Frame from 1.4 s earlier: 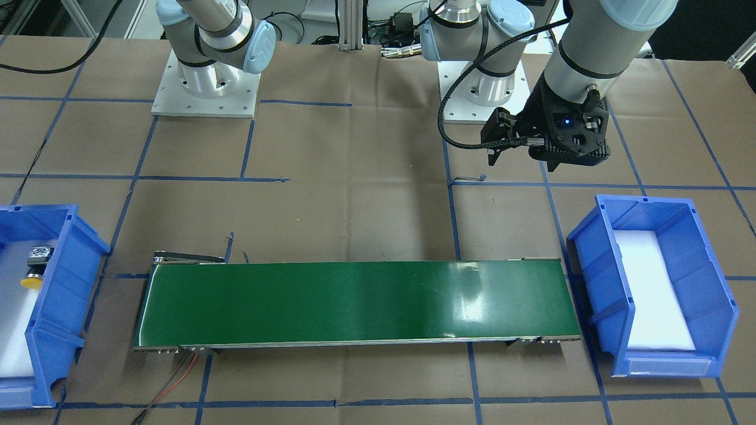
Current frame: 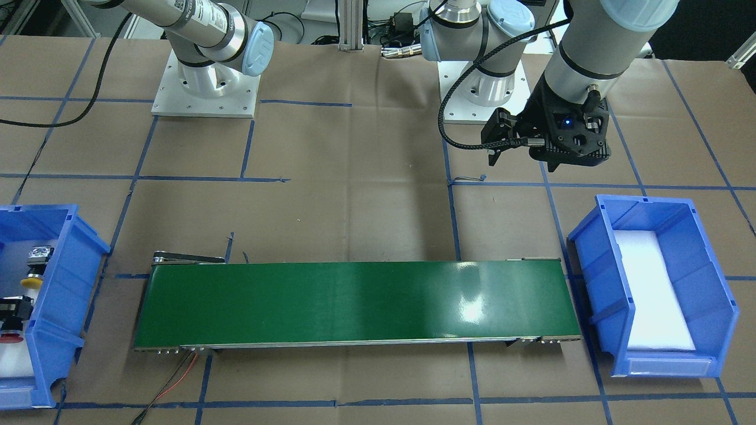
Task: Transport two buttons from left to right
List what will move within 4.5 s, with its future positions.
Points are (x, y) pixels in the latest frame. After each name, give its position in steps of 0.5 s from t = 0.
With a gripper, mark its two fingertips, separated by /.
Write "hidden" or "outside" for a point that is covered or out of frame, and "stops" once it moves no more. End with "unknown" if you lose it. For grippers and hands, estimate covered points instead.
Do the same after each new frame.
robot's right gripper: (29, 314)/(7, 314) (34, 313)/outside outside outside (106, 190)/(39, 189) (217, 164)/(157, 167) (223, 158)/(164, 160) (214, 158)/(154, 158) stops

